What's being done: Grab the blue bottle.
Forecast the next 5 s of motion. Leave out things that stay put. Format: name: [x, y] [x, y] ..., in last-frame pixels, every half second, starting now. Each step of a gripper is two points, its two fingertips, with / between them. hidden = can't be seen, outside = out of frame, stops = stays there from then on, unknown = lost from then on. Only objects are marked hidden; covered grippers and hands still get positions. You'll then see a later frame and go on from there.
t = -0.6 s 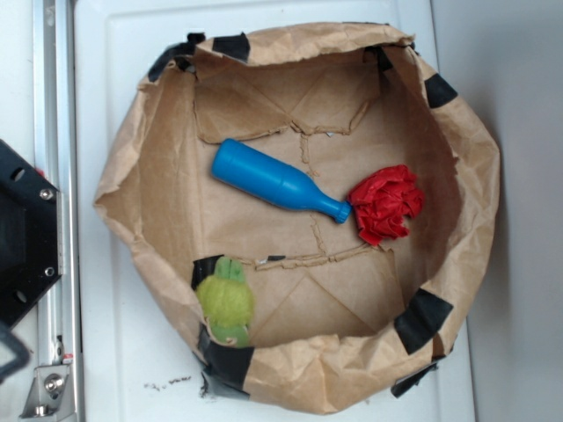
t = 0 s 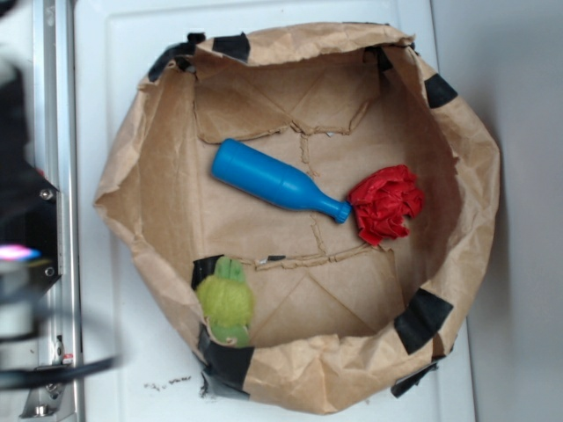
black robot gripper: outside outside outside [393, 92]/[404, 155] [355, 112]/[357, 174] [317, 131]/[309, 194] [280, 151]/[262, 213] [276, 158]/[259, 215] [278, 156]/[261, 214] [293, 137]/[275, 195] [291, 156]/[274, 207]

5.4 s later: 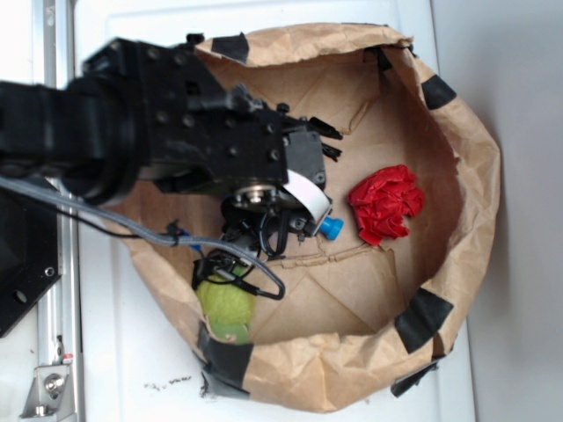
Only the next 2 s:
blue plastic bottle: [268, 194] [266, 198] [263, 196] [247, 188] [232, 176]
black robot gripper: [289, 176]/[272, 220] [287, 182]/[269, 222] [284, 180]/[266, 220] [273, 166]/[262, 211] [265, 145]/[262, 195]

